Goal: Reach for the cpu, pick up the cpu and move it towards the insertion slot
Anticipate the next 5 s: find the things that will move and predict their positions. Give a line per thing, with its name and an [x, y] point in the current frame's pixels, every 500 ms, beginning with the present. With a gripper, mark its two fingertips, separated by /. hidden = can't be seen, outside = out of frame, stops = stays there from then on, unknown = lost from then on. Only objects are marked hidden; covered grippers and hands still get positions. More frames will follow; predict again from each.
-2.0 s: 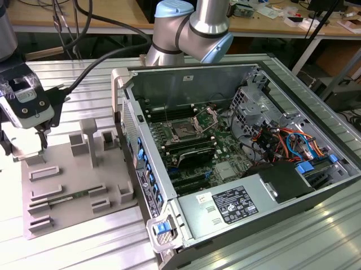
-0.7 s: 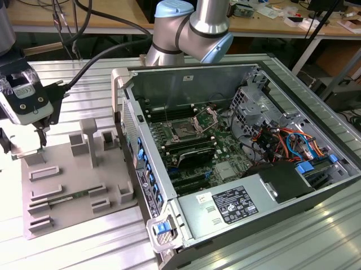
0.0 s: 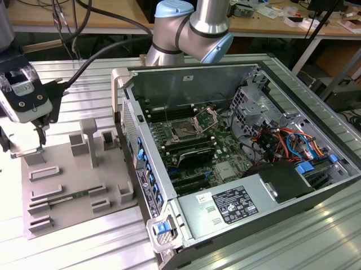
square silver CPU chip: [25, 143] [24, 142] [23, 141] [22, 139] [21, 137] [20, 136] [20, 134] [19, 133] [18, 131] [17, 129] [15, 127]
gripper: [42, 139]/[11, 146] [42, 138]/[10, 145] [41, 137]/[9, 143] [40, 135]/[8, 142] [40, 134]/[8, 141] [39, 132]/[7, 139] [38, 131]/[6, 137] [38, 129]/[5, 136] [37, 127]/[4, 134] [36, 126]/[2, 132] [36, 124]/[1, 131]

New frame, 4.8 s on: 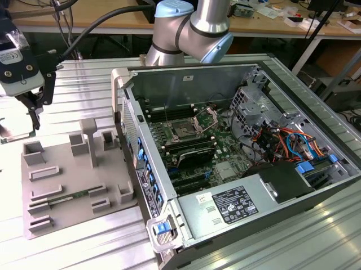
square silver CPU chip: [16, 128] [15, 126] [14, 124] [13, 122] [11, 119] [10, 117] [9, 116] [11, 115] [15, 115] [21, 114] [24, 114]
gripper: [36, 124]/[2, 131] [35, 123]/[1, 130] [35, 122]/[0, 128] [33, 119]/outside [33, 117]/outside [31, 114]/outside [31, 112]/outside [31, 112]/outside [35, 111]/outside [41, 111]/[6, 117] [45, 110]/[10, 116]

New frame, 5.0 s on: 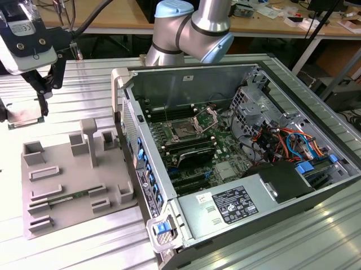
square silver CPU chip: [24, 114] [52, 110] [70, 108] [74, 108] [79, 107] [85, 107] [88, 106] [93, 106] [98, 105] [104, 105] [109, 104]
gripper: [45, 110]/[10, 116] [83, 106]/[52, 111] [86, 106]/[55, 111] [89, 105]/[59, 111] [94, 105]/[64, 110] [99, 104]/[70, 109] [103, 104]/[74, 109] [107, 103]/[78, 108] [111, 103]/[83, 108] [117, 102]/[90, 107] [122, 101]/[95, 106]

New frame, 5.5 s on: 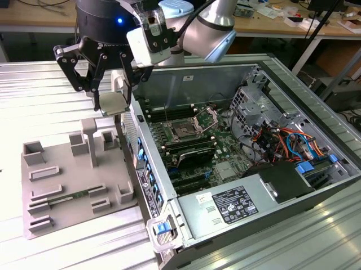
square silver CPU chip: [113, 103] [118, 103] [122, 102] [126, 102] [130, 101] [134, 101] [139, 101] [143, 100] [148, 99] [152, 99] [155, 99]
gripper: [126, 101]/[100, 106] [130, 101]/[104, 105] [134, 100]/[109, 105] [138, 100]/[113, 104] [142, 99]/[117, 104] [145, 99]/[121, 103] [149, 98]/[124, 103] [153, 98]/[130, 102] [158, 97]/[135, 102] [162, 97]/[139, 101] [164, 97]/[141, 101]

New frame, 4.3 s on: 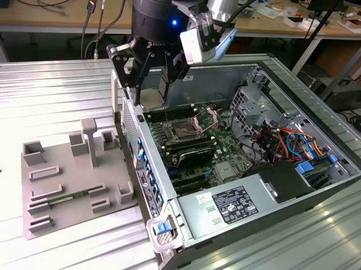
square silver CPU chip: [151, 99] [154, 99] [156, 99] [160, 98] [163, 98] [167, 98] [171, 98] [175, 98] [179, 98] [182, 97] [185, 97]
gripper: [161, 97]/[138, 101] [163, 97]/[141, 101] [165, 97]/[143, 101] [169, 96]/[147, 101] [172, 96]/[150, 100] [176, 96]/[154, 100] [179, 96]/[158, 100] [183, 95]/[162, 99] [186, 95]/[165, 99] [189, 95]/[169, 99] [192, 95]/[172, 99]

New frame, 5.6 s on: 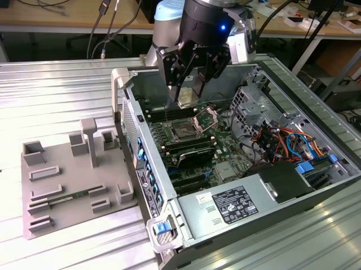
square silver CPU chip: [188, 97] [190, 97] [193, 97] [196, 97] [198, 96] [200, 96] [202, 95] [205, 95] [207, 95] [209, 94] [212, 93]
gripper: [195, 95]/[175, 99] [197, 95]/[178, 99] [200, 95]/[181, 98] [202, 95]/[183, 98] [205, 94]/[186, 98] [207, 94]/[188, 98] [209, 94]/[190, 98] [210, 94]/[192, 98] [212, 93]/[195, 97] [214, 93]/[197, 96] [217, 92]/[200, 95]

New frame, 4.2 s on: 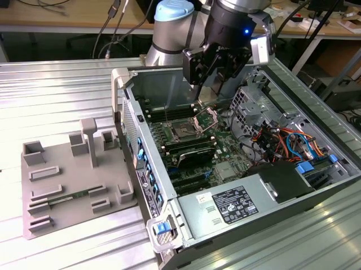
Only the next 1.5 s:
square silver CPU chip: [208, 94] [210, 94] [213, 93] [216, 92]
gripper: [213, 93]/[195, 97] [215, 93]/[198, 96] [218, 91]/[201, 95] [221, 90]/[205, 93]

